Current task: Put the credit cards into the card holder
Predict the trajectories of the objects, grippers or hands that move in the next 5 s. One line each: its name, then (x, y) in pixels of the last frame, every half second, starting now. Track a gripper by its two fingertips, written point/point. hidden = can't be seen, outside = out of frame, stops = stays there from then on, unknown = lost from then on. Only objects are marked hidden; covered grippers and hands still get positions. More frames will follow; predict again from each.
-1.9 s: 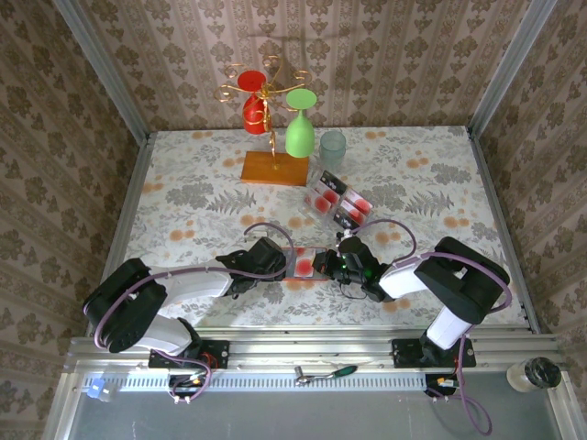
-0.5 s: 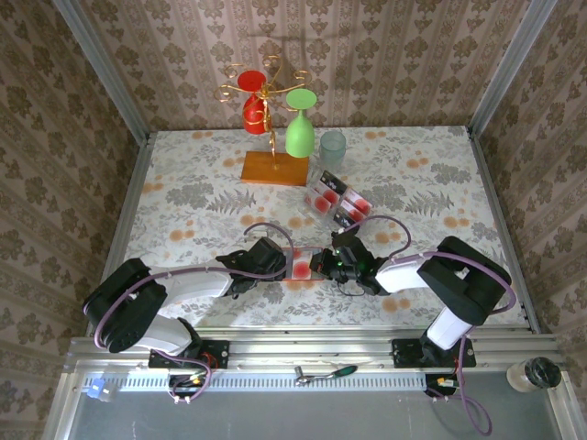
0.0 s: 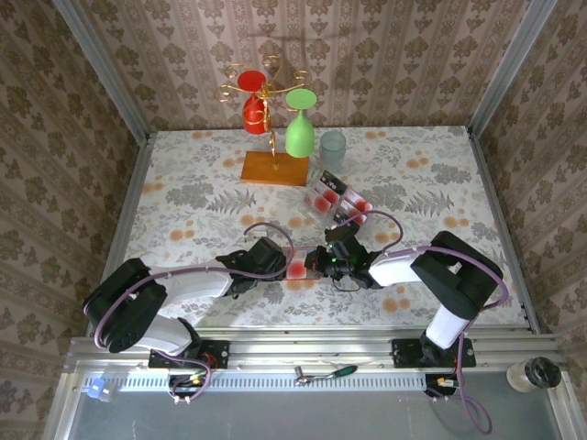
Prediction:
red and white credit card: (296, 265) (297, 262) (298, 257) (297, 252) (296, 254) (295, 258) (295, 261) (293, 263) stops
robot's right gripper: (305, 263)/(306, 263) (306, 261)/(306, 261) (307, 251)/(307, 251) (304, 246)/(304, 246) (305, 252)/(305, 253) (301, 256)/(301, 257) (303, 260)/(304, 261) stops

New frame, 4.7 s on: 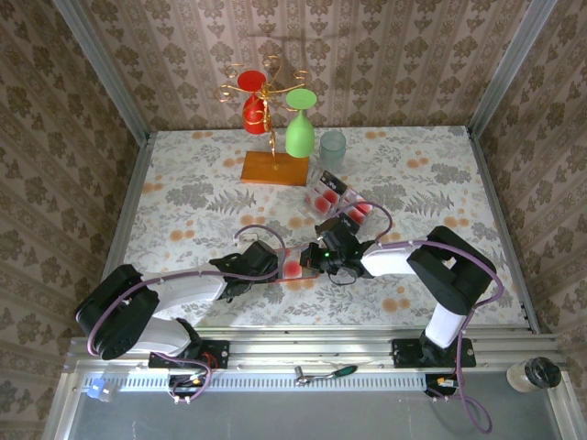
red and white credit card: (292, 264) (289, 264) (287, 265) (286, 265) (287, 265) (286, 265) (279, 265) (277, 266) stops
robot's left gripper: (237, 265)/(268, 263) (237, 265)/(268, 263) (221, 267)/(253, 262) (223, 268)/(254, 263) (228, 263)/(259, 258) (227, 266)/(258, 260) (228, 265)/(259, 261) (229, 266)/(260, 261) (225, 268)/(256, 263) stops
robot's right gripper: (301, 262)/(301, 262) (297, 262)/(297, 263) (296, 263)/(296, 263) (295, 263)/(296, 263) (289, 262)/(298, 264) (292, 257)/(297, 257) (283, 266)/(285, 266) (286, 260)/(289, 260) (290, 261)/(292, 261) (285, 263)/(286, 262) (282, 261)/(283, 261)

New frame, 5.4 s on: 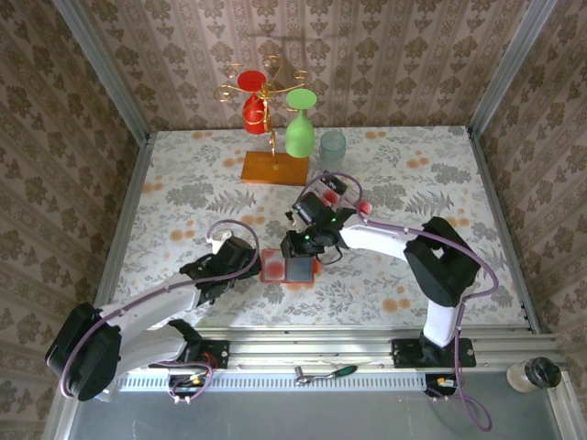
robot's left gripper: (220, 264)/(251, 257) (225, 259)/(256, 253) (254, 256)/(286, 255) (258, 258)/(290, 258) (257, 263)/(288, 263) (258, 266)/(282, 266) (258, 266)/(282, 266) (257, 265)/(282, 265) (238, 250)/(266, 245) (224, 256)/(252, 250) (224, 257)/(252, 251)
robot's right gripper: (284, 253)/(290, 253) (297, 253)/(303, 252) (305, 254)/(308, 253) (304, 258)/(306, 258) (301, 259)/(303, 259) (295, 257)/(303, 257) (294, 253)/(305, 254) (288, 254)/(297, 254) (274, 254)/(286, 255) (255, 266)/(267, 267) (265, 255)/(277, 256)

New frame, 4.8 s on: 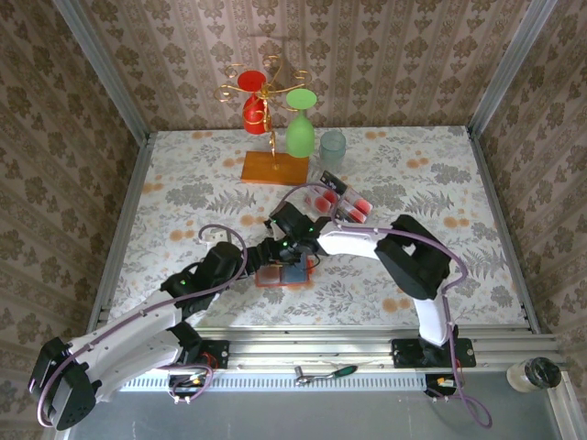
red and white credit card: (269, 269) (269, 269) (274, 269) (286, 271) stops
black credit card: (346, 221) hidden hidden hidden (346, 221) (346, 221) (346, 221) (345, 220) (340, 218) (337, 217) (331, 223)
red card holder wallet: (283, 269) (283, 269) (288, 269) (301, 272) stops
robot's left gripper: (223, 257)/(251, 251) (226, 259)/(256, 253) (235, 255)/(266, 251) (241, 256)/(273, 253) stops
robot's right gripper: (256, 262)/(268, 262) (290, 249)/(304, 249) (311, 261)/(317, 260) (332, 264)/(333, 264) (335, 245)/(356, 243) (354, 211)/(386, 212) (346, 213)/(359, 210) (344, 214)/(351, 211) (348, 218)/(350, 217) (345, 216)/(346, 216) (333, 224)/(333, 224)

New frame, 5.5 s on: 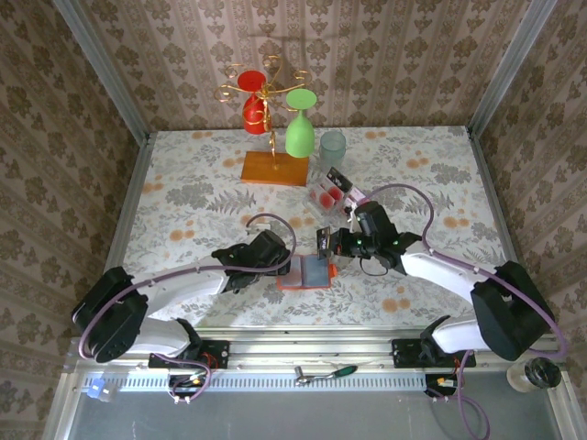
black credit card: (323, 243) (316, 250) (311, 257) (309, 259) (307, 261) (306, 266) (306, 268) stops
robot's left gripper: (249, 254)/(282, 256) (252, 259)/(284, 263) (249, 266)/(281, 269) (245, 269)/(277, 272) stops
robot's right gripper: (329, 242)/(329, 243) (322, 253)/(322, 254) (316, 256)/(317, 256) (313, 257)/(314, 257) (312, 261)/(313, 261) (311, 264)/(312, 265) (313, 268)/(314, 268) (313, 269)/(313, 269) stops

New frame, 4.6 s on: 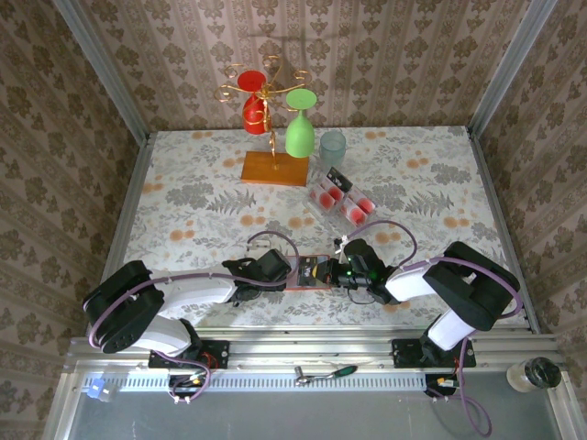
black credit card: (307, 271) (304, 271) (300, 271) (300, 271) (300, 271) (298, 271) (296, 271) stops
robot's left gripper: (245, 270)/(277, 272) (245, 270)/(277, 272) (245, 269)/(278, 271) (246, 269)/(278, 271) (246, 269)/(278, 271) (246, 269)/(278, 270) (235, 265)/(268, 264) (237, 269)/(269, 269) (240, 267)/(272, 267) (239, 266)/(271, 266) (238, 263)/(270, 263)
robot's right gripper: (315, 272)/(315, 272) (312, 272)/(312, 273) (300, 270)/(309, 272) (311, 262)/(312, 262) (306, 269)/(307, 269) (298, 268)/(299, 268) (304, 266)/(304, 266) (305, 269)/(305, 269) (301, 269)/(301, 269) (301, 267)/(302, 267) (303, 258)/(304, 258)

